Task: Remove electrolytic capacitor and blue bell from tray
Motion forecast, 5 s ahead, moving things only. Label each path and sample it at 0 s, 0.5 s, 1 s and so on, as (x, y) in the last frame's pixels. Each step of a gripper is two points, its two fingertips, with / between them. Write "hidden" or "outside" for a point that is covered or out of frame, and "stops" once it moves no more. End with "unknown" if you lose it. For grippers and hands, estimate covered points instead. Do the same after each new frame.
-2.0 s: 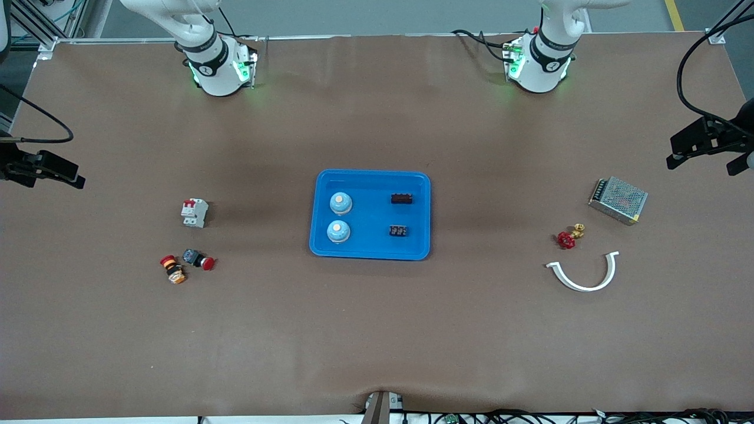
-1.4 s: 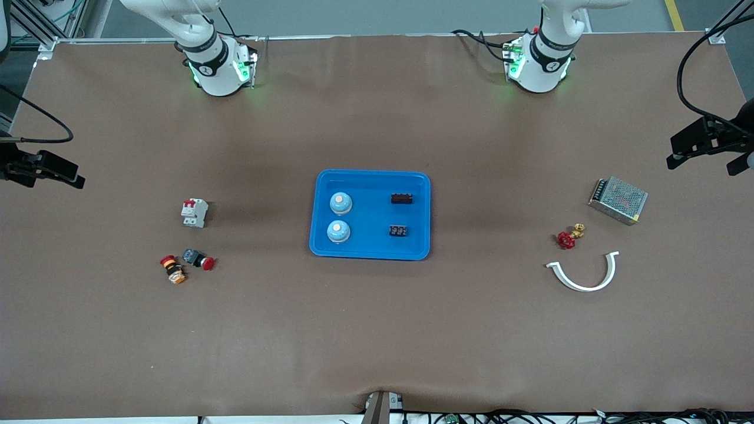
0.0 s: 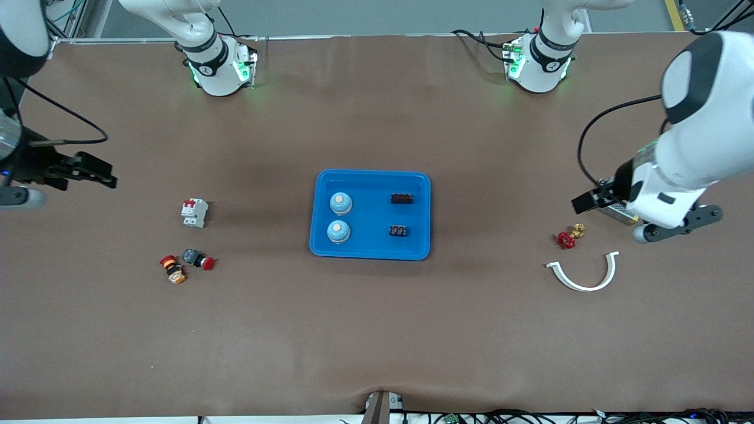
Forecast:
robot's left gripper: (578, 210)/(618, 196) (533, 227)/(556, 198) (487, 239)/(496, 204) (459, 239)/(463, 205) (443, 240)/(445, 207) (422, 243)/(423, 212) (406, 242)/(408, 212) (397, 241)/(399, 211) stops
robot's right gripper: (69, 186)/(114, 184) (143, 198)/(184, 199) (216, 213)/(253, 218) (277, 223)/(311, 228) (297, 228)/(330, 234) (315, 228)/(347, 234) (320, 229)/(350, 234) (323, 228)/(353, 232) stops

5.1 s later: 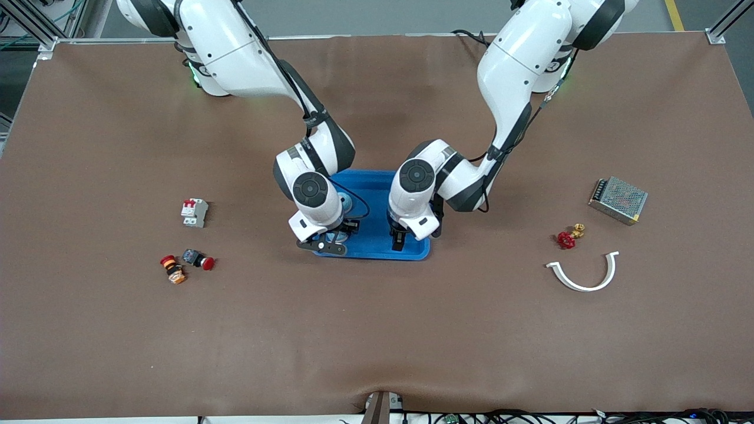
light blue bell: (338, 232) (335, 232) (321, 233) (229, 233) (192, 231) (163, 229) (139, 226) (129, 221) (137, 226) stops
robot's left gripper: (396, 244)/(399, 216) (396, 237)/(397, 226) (396, 242)/(398, 232) (396, 244)/(399, 234) (399, 241)/(406, 232) (428, 226)/(438, 221) (458, 212)/(469, 210) (488, 194)/(500, 193) (490, 183)/(502, 184) (490, 177)/(501, 178) (489, 174)/(500, 176)
robot's right gripper: (328, 229)/(349, 232) (325, 229)/(346, 233) (309, 230)/(332, 232) (214, 232)/(240, 227) (140, 230)/(166, 220) (127, 231)/(150, 221) (124, 228)/(146, 217) (114, 224)/(135, 212) (123, 229)/(144, 218) stops

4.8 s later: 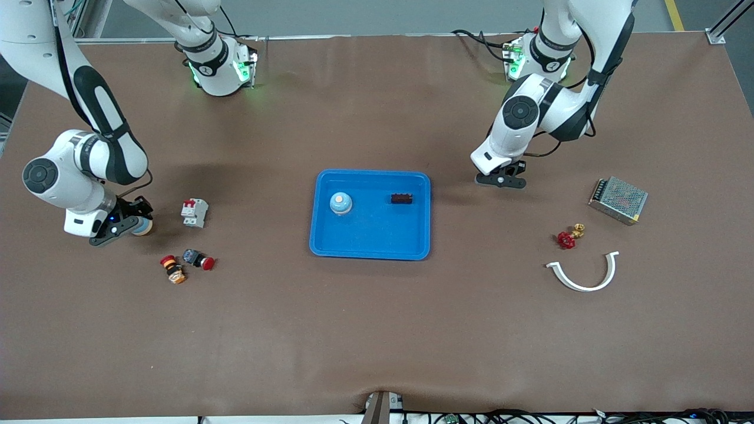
robot's left gripper: (490, 175)/(500, 177) (486, 176)/(497, 177) (484, 177)/(495, 178) (484, 177)/(495, 178) (484, 177)/(495, 177) (479, 177)/(499, 178) (471, 183)/(500, 180) (462, 190)/(491, 180) (454, 193)/(479, 178) (449, 200)/(466, 176) (430, 208)/(440, 181)
robot's right gripper: (127, 229)/(147, 218) (123, 231)/(151, 215) (114, 225)/(143, 209) (123, 219)/(157, 210) (213, 201)/(249, 202) (269, 193)/(304, 200) (319, 193)/(352, 200) (319, 198)/(349, 206) (317, 200)/(347, 207) (324, 198)/(353, 203) (324, 199)/(353, 204)

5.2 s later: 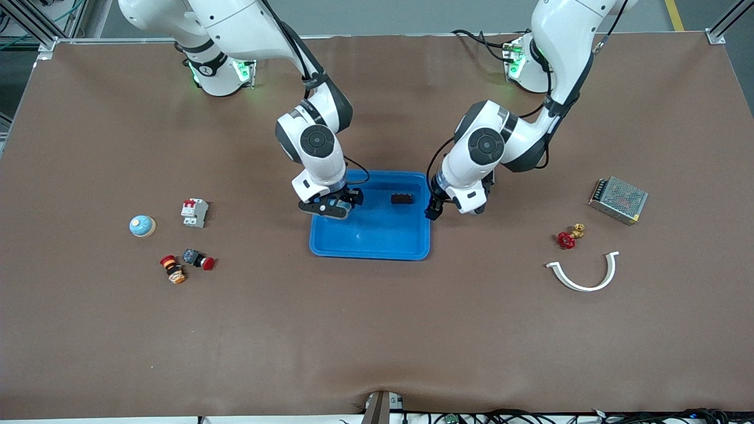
light blue bell: (341, 204) (341, 204) (341, 204) (341, 204) (340, 204) (327, 208) (278, 216) (251, 223) (243, 225) (237, 226) (236, 226)
robot's left gripper: (428, 213)/(436, 184) (425, 223)/(425, 193) (413, 217)/(412, 188) (411, 215)/(413, 187) (406, 215)/(407, 187) (400, 214)/(401, 186) (399, 214)/(401, 186) (401, 214)/(402, 187) (402, 210)/(402, 192) (402, 206)/(403, 197) (403, 207)/(405, 198)
robot's right gripper: (324, 200)/(353, 205) (323, 202)/(352, 208) (326, 204)/(354, 210) (326, 204)/(354, 210) (331, 206)/(351, 210) (317, 207)/(337, 210) (265, 218)/(288, 217) (241, 226)/(263, 222) (221, 233)/(242, 228) stops

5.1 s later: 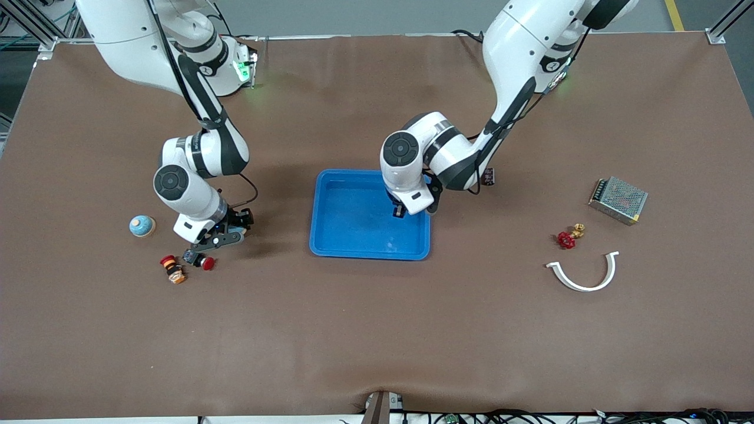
robot's left gripper: (403, 208)/(405, 199) (408, 208)/(413, 199) (425, 211)/(432, 204) (444, 212)/(452, 206) (461, 207)/(471, 204) (483, 213)/(492, 211) (495, 227)/(506, 228) (484, 225)/(495, 226) (485, 222)/(495, 223) stops
robot's right gripper: (226, 232)/(246, 227) (227, 233)/(247, 228) (223, 234)/(250, 227) (219, 228)/(250, 220) (167, 210)/(205, 202) (107, 183)/(151, 176) (28, 157)/(80, 154) (11, 164)/(63, 163) (0, 162)/(52, 162) (6, 159)/(58, 158) (8, 158)/(57, 157)

